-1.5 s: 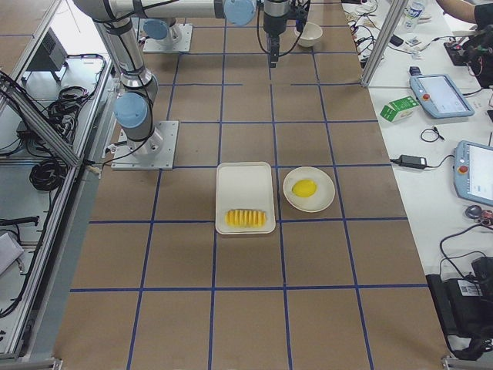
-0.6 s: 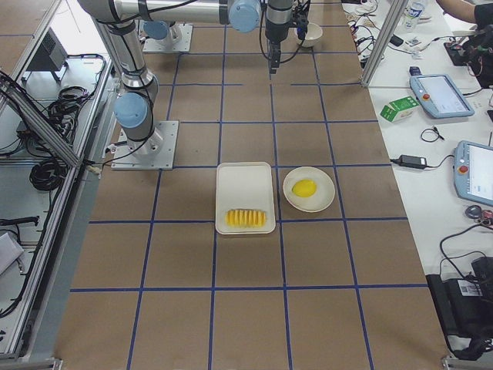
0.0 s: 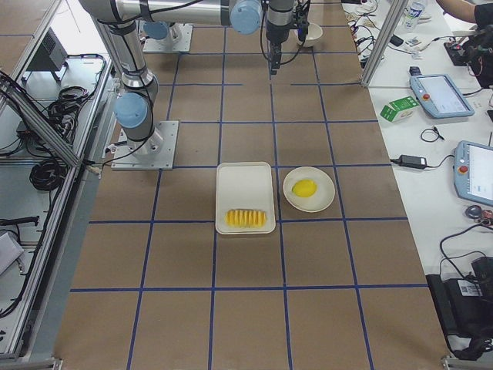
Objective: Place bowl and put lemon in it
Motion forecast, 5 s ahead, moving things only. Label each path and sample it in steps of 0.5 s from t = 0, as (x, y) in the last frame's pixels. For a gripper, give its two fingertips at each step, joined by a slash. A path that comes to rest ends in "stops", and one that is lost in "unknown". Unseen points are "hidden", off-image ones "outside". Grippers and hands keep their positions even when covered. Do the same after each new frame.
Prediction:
right gripper: (273, 75)/(273, 69) (274, 76)/(274, 71) (275, 77)/(275, 72) (275, 78)/(275, 72) (274, 77)/(274, 72) (276, 82)/(276, 76) (284, 101)/(285, 95) (292, 120)/(293, 114) (303, 152)/(304, 144) (312, 183)/(312, 174) (311, 192)/(311, 181)

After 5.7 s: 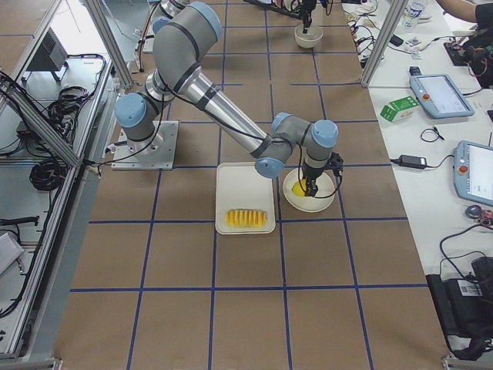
white bowl: (308, 35) (307, 34) (295, 48) hidden hidden hidden (274, 74) stops
yellow lemon: (304, 188) (304, 187) (303, 171) (300, 142) (294, 110) (287, 90) (281, 73) (279, 71) (276, 68) (275, 72) (273, 75)
right gripper: (310, 195)/(309, 184) (310, 194)/(309, 184) (309, 179)/(308, 168) (304, 149)/(304, 139) (297, 116)/(298, 107) (289, 96)/(290, 87) (282, 78)/(283, 70) (280, 76)/(280, 68) (277, 75)/(277, 66) stops
left gripper: (305, 33)/(306, 29) (304, 30)/(305, 27) (292, 44)/(293, 40) (278, 59)/(279, 55) (270, 68)/(271, 64) outside outside outside outside outside outside

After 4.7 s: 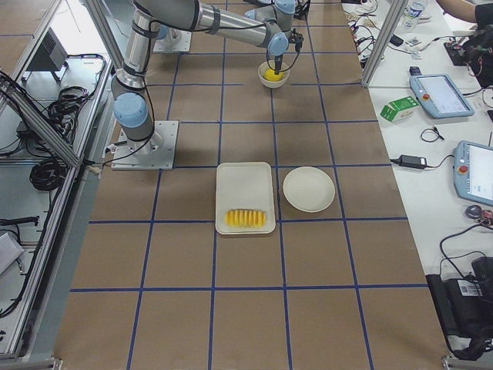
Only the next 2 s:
right gripper: (277, 75)/(277, 68) (276, 73)/(276, 66) (275, 70)/(275, 64) (272, 69)/(273, 64) (263, 71)/(265, 65)

